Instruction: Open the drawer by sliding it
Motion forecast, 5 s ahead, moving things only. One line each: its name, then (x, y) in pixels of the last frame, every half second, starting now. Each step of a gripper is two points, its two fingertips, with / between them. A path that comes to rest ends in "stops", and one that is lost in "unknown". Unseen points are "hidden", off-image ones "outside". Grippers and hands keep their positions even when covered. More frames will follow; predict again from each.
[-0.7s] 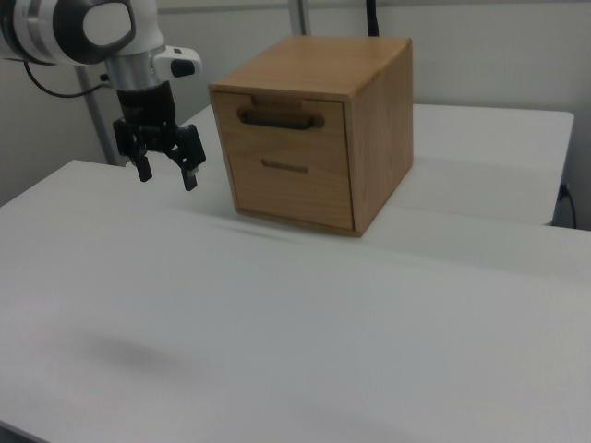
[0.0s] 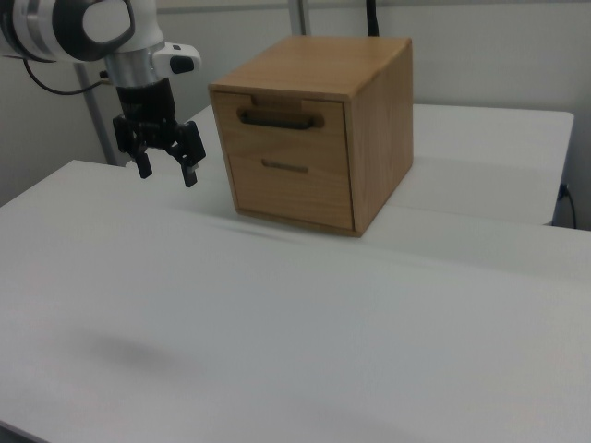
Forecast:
wooden drawer with black handle: (282, 130) (282, 130) (282, 130) (282, 130) (282, 130) (282, 130) (281, 131) (281, 131) (275, 138) (263, 152) (259, 156)
gripper: (192, 184)/(151, 177) (188, 183)/(156, 170) (180, 190)/(177, 166) (218, 175)/(229, 140) (254, 150)/(264, 110) (260, 141)/(266, 110) (271, 131)/(274, 112) (273, 129)/(274, 122) (262, 137)/(264, 130) (234, 161)/(236, 154) (231, 173)/(235, 159)

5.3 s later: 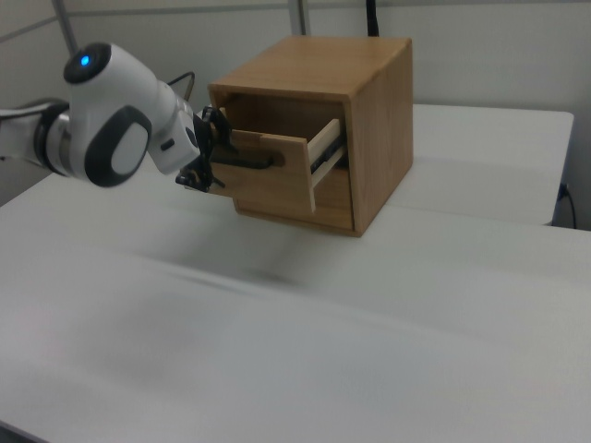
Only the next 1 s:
gripper: (222, 184)/(234, 153) (192, 160)/(207, 120) (154, 165)/(137, 141)

